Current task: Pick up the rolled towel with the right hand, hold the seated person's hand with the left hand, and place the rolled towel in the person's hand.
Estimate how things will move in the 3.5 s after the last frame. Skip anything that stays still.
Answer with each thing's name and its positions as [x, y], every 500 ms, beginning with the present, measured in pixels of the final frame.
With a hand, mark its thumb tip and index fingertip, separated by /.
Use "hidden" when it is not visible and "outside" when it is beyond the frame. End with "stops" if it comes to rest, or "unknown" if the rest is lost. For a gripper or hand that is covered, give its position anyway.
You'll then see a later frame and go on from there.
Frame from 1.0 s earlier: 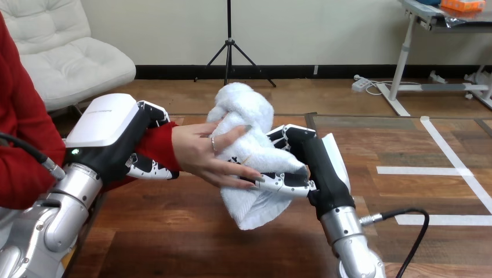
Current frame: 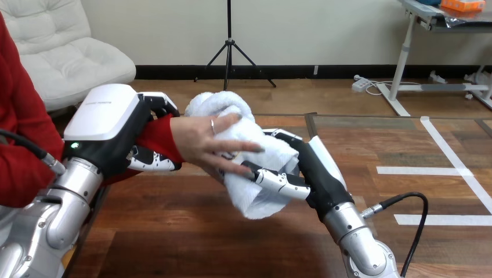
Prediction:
white rolled towel: [245, 154] [243, 149] [243, 148] [242, 151] [236, 148] [226, 141] [207, 141] [185, 144]
left robot hand: [181, 165]/[178, 118] [192, 153]/[177, 103] [205, 136]/[181, 86] [207, 128]/[182, 82] [199, 122]/[178, 81] [185, 118]/[171, 84] [172, 124]/[172, 92] [159, 149]/[175, 116]
right robot hand: [242, 163]/[248, 137] [251, 157]/[249, 136] [256, 157]/[254, 137] [257, 161]/[255, 138] [262, 161]/[258, 134] [269, 160]/[260, 125] [295, 157]/[269, 121] [339, 157]/[294, 123]
person's upper hand with ring: [215, 119]/[241, 116] [214, 112]/[241, 110] [211, 107]/[237, 108] [208, 114]/[232, 114] [197, 115]/[223, 114] [183, 111]/[209, 112] [165, 113]/[190, 114] [143, 121]/[167, 116]
person's lower hand: [218, 142]/[236, 178] [212, 138]/[239, 180] [204, 134]/[238, 181] [202, 134]/[235, 181] [195, 132]/[225, 177] [183, 127]/[212, 171] [165, 128]/[191, 169] [145, 133]/[173, 170]

